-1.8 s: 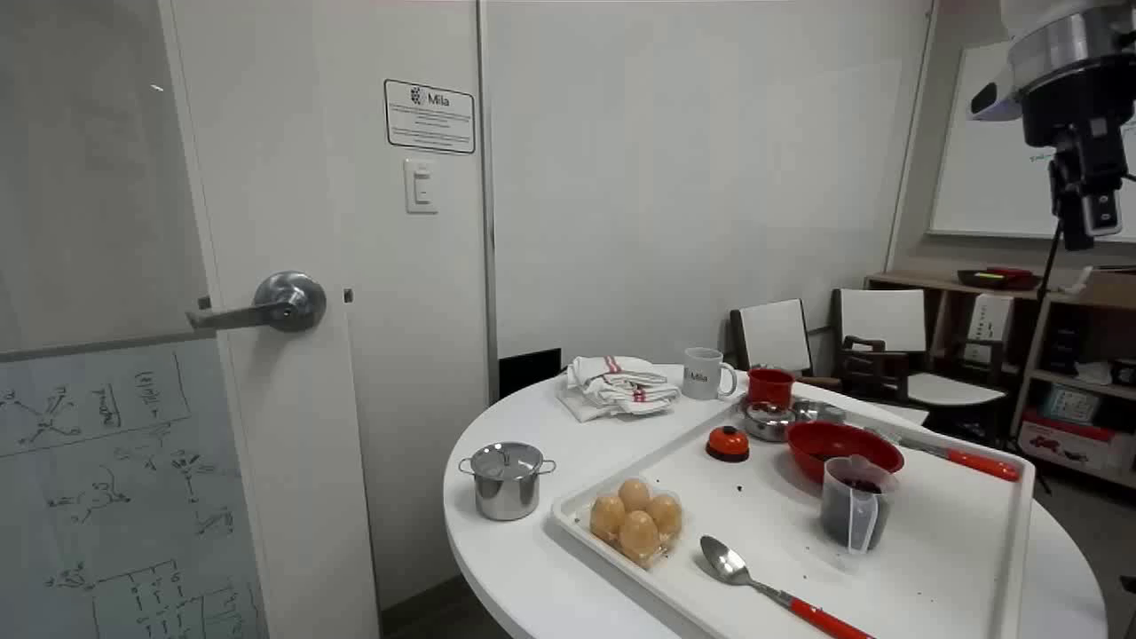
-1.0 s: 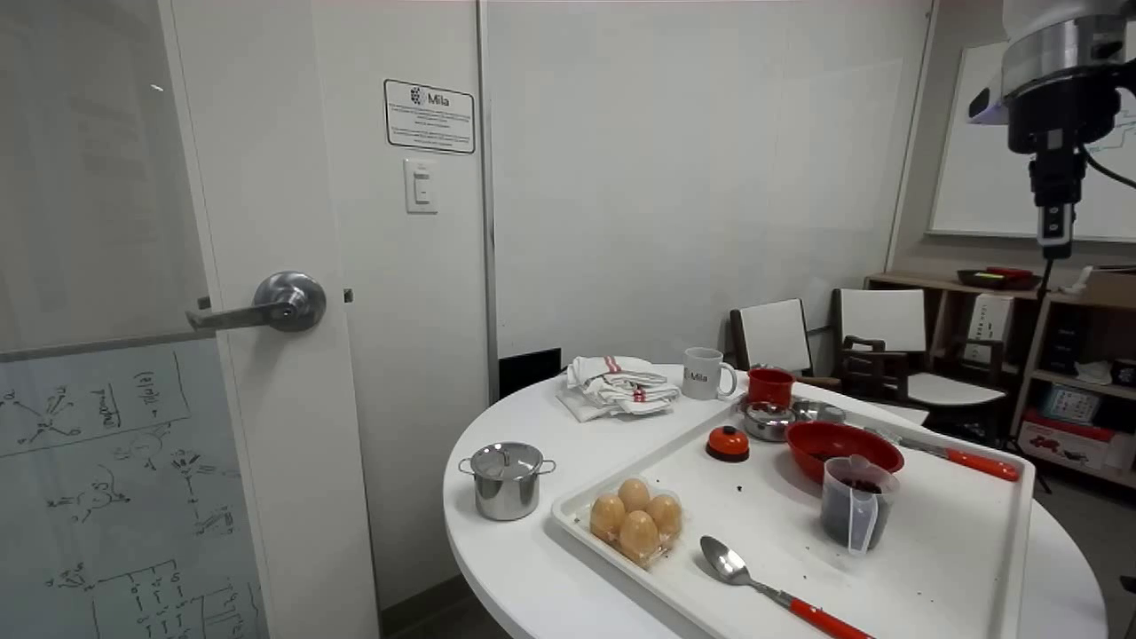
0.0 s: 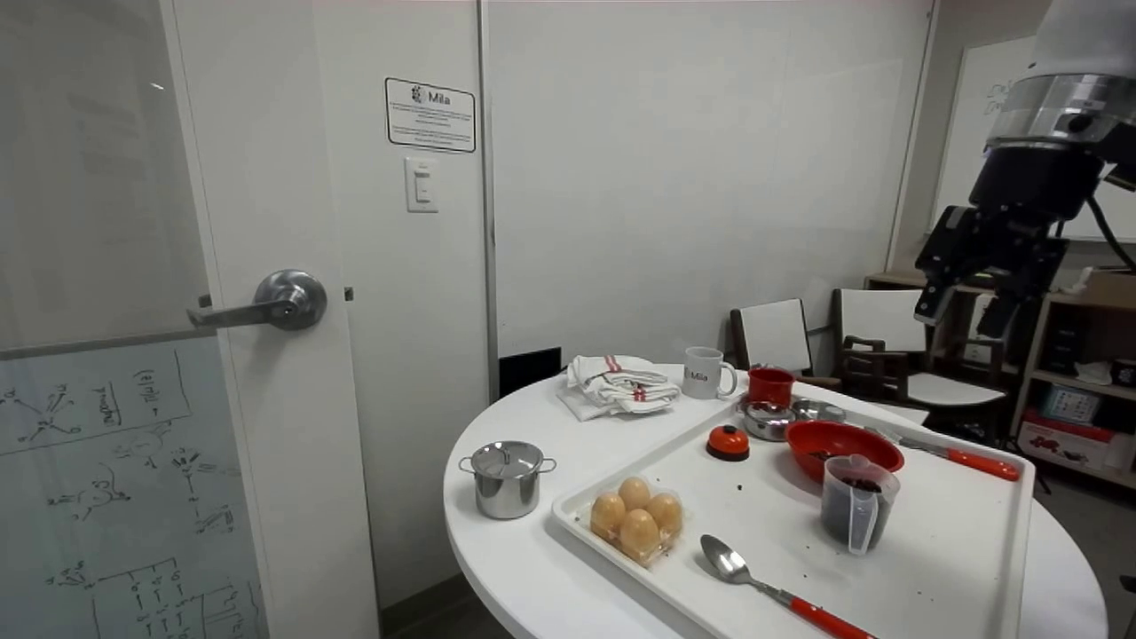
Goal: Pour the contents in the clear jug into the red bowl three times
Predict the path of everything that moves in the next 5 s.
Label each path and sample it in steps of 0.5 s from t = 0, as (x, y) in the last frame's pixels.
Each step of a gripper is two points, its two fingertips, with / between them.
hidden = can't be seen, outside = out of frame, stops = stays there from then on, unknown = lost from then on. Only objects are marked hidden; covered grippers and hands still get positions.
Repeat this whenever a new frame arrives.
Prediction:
gripper: (982, 334)/(924, 323) (985, 346)/(907, 334) (997, 386)/(901, 369) (958, 416)/(867, 397) (922, 461)/(834, 442) (913, 490)/(826, 472) (923, 501)/(837, 486) (904, 510)/(857, 502) (882, 510)/(875, 509) (901, 510)/(850, 502) (911, 502)/(828, 490)

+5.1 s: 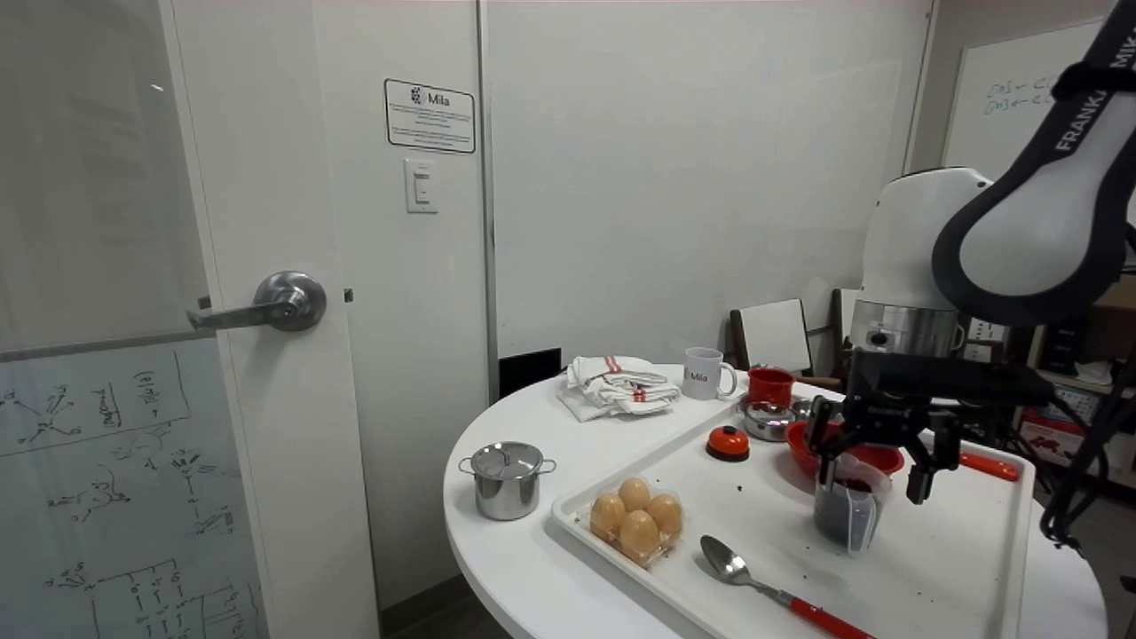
clear jug with dark contents: (852, 502) (850, 502) (855, 504) (856, 504) (856, 504) (857, 506) (856, 508) (849, 465) (851, 423) (855, 405) (864, 417)
gripper: (908, 500)/(826, 489) (885, 504)/(841, 498) (865, 504)/(859, 503) (891, 504)/(841, 497) (916, 496)/(832, 482) (898, 504)/(839, 494) (876, 506)/(852, 502) (868, 472)/(844, 467) (873, 401)/(849, 398) (876, 376)/(852, 374) (880, 390)/(856, 388)

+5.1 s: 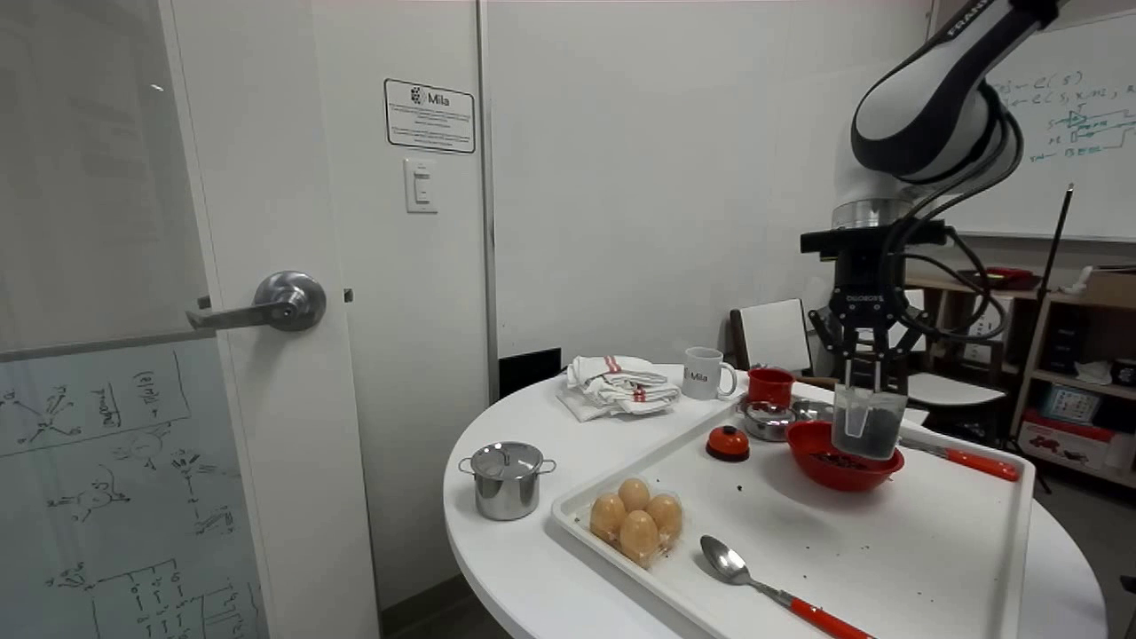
clear jug with dark contents: (868, 422) (855, 421) (853, 403) (852, 385) (853, 367) (855, 351) (857, 335) (855, 327) (842, 339) (822, 376) (793, 399)
gripper: (876, 393)/(853, 391) (856, 387)/(836, 386) (835, 368)/(814, 367) (848, 361)/(827, 361) (862, 324)/(842, 325) (852, 314)/(832, 314) (872, 297)/(850, 297) (887, 282)/(864, 282) (864, 302)/(843, 301) (835, 340)/(815, 340) (794, 366)/(776, 364)

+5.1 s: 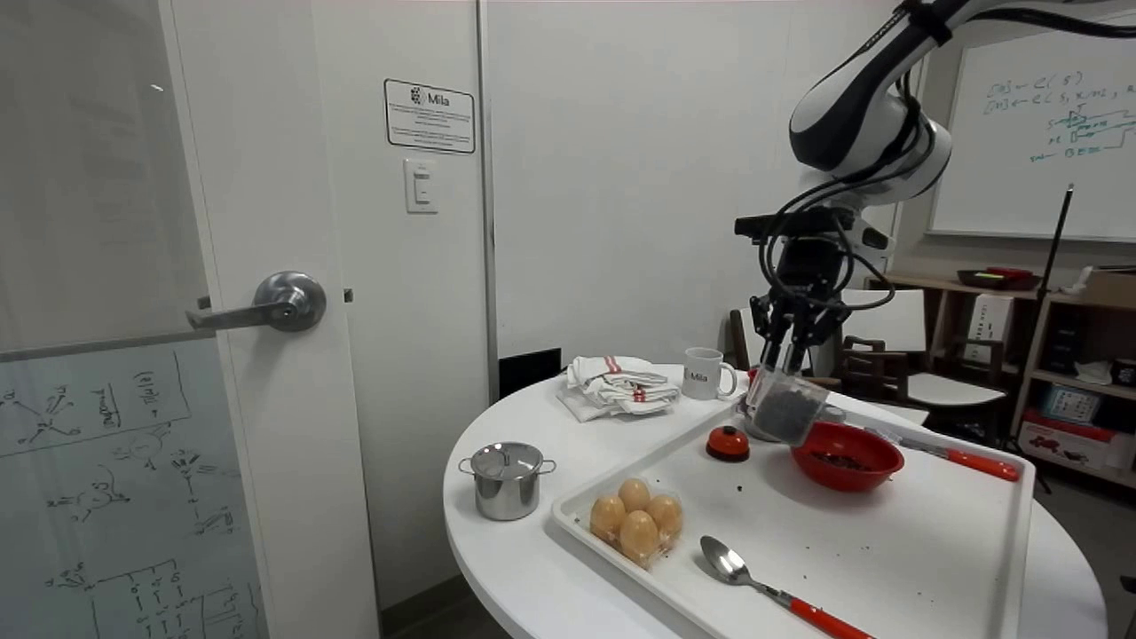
clear jug with dark contents: (785, 405) (819, 451) (864, 488) (876, 516) stops
gripper: (789, 376)/(771, 373) (813, 431)/(795, 424) (860, 474)/(838, 467) (894, 497)/(844, 483) (893, 482)/(818, 457) (838, 427)/(790, 393) (847, 438)/(802, 400) (861, 465)/(807, 425) (877, 506)/(818, 461) (867, 523)/(830, 494) (856, 516)/(839, 503)

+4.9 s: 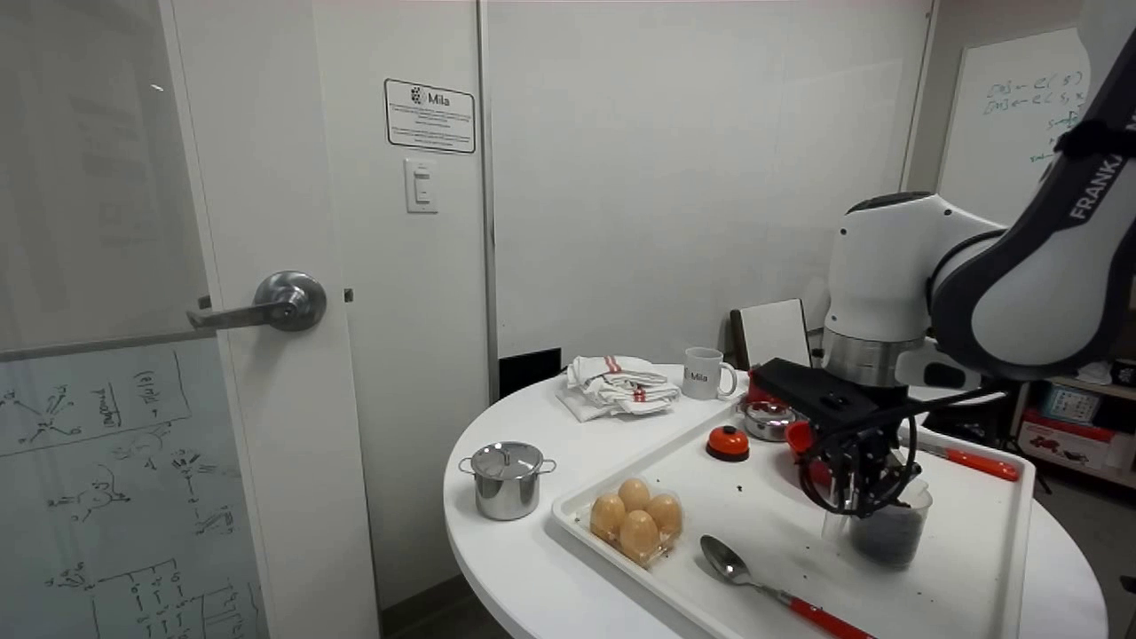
clear jug with dark contents: (882, 520) (874, 507) (835, 443) (802, 415) (793, 393) (793, 375) (796, 357) (804, 344) (813, 340) (814, 351) (804, 376)
gripper: (855, 516)/(838, 503) (849, 509)/(832, 496) (813, 426)/(800, 417) (782, 393)/(770, 385) (784, 366)/(773, 360) (793, 348)/(781, 343) (802, 325)/(790, 322) (815, 311)/(802, 308) (824, 307)/(810, 306) (831, 308)/(817, 307) (810, 346)/(797, 342)

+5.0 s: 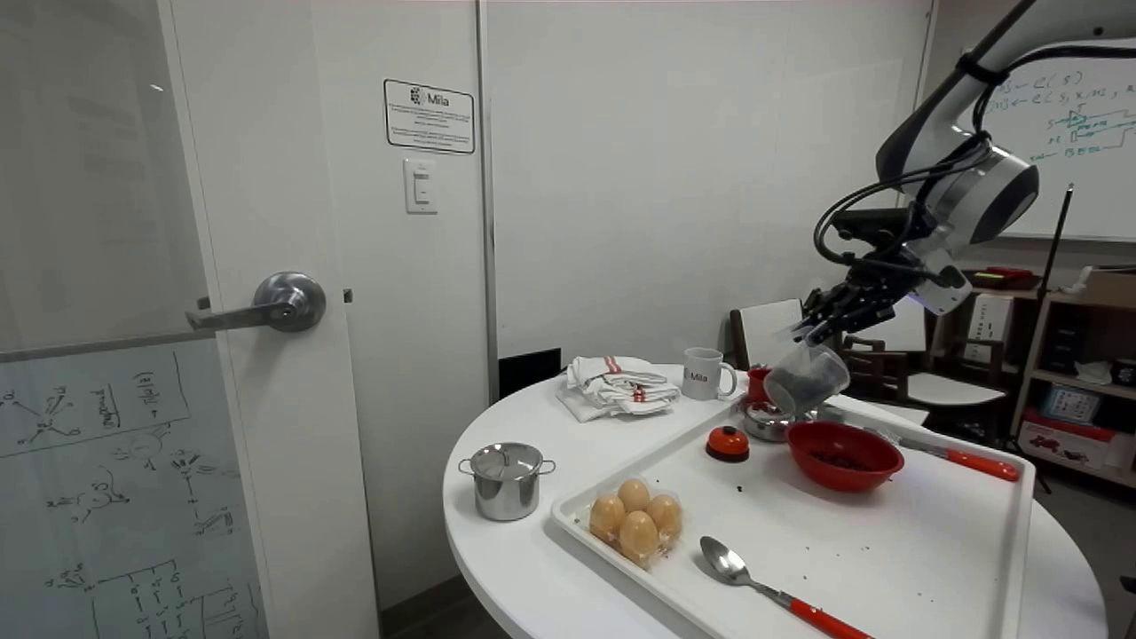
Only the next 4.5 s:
clear jug with dark contents: (804, 376) (796, 424) (808, 479) (842, 490) stops
gripper: (810, 346)/(797, 342) (789, 400)/(774, 393) (797, 470)/(779, 458) (825, 494)/(806, 482) (843, 497)/(809, 479) (857, 474)/(791, 441) (844, 434)/(789, 401) (859, 464)/(791, 433) (868, 499)/(794, 472) (845, 513)/(795, 493)

